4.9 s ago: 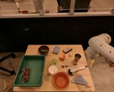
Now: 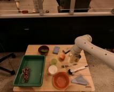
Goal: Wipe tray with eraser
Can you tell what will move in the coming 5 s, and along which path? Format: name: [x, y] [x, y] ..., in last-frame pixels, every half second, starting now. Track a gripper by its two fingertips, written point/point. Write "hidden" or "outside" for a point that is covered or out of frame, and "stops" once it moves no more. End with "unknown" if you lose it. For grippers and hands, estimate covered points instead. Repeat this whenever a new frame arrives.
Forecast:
robot's right gripper: [70, 62]/[70, 51] [67, 61]/[67, 50] [68, 60]/[68, 49] [71, 55]/[70, 44] [72, 52]/[70, 42] [72, 50]/[69, 40] [72, 49]/[70, 39] [72, 49]/[69, 39] [72, 49]/[69, 40] [71, 50]/[68, 40] [70, 50]/[66, 41]

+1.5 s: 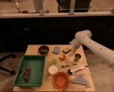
robot's right gripper: [71, 55]/[70, 44] [72, 52]/[70, 42] [72, 50]/[69, 40] [72, 49]/[70, 39] [72, 49]/[69, 39] [72, 49]/[69, 40] [71, 50]/[68, 40] [70, 50]/[66, 41] [69, 51]/[65, 42] [68, 51]/[64, 43] [68, 52]/[64, 43]

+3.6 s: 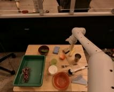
robot's right gripper: [70, 50]/[66, 41] [69, 51]/[65, 42] [68, 51]/[64, 43] [68, 52]/[64, 44] [68, 53]/[64, 45] [68, 54]/[64, 45] [67, 54]/[64, 46] [67, 54]/[64, 46] [67, 55]/[64, 47] stops

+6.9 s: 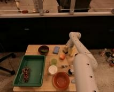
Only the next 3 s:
black and white eraser: [67, 51] [67, 51] [68, 51] [69, 51] [68, 50] [68, 49] [68, 48]
robot's right gripper: [69, 54]/[66, 47] [68, 52]/[67, 49] [68, 51]/[68, 50] [69, 50]/[69, 50] [68, 49]/[68, 49] [68, 48]/[68, 47] [68, 47]/[68, 46]

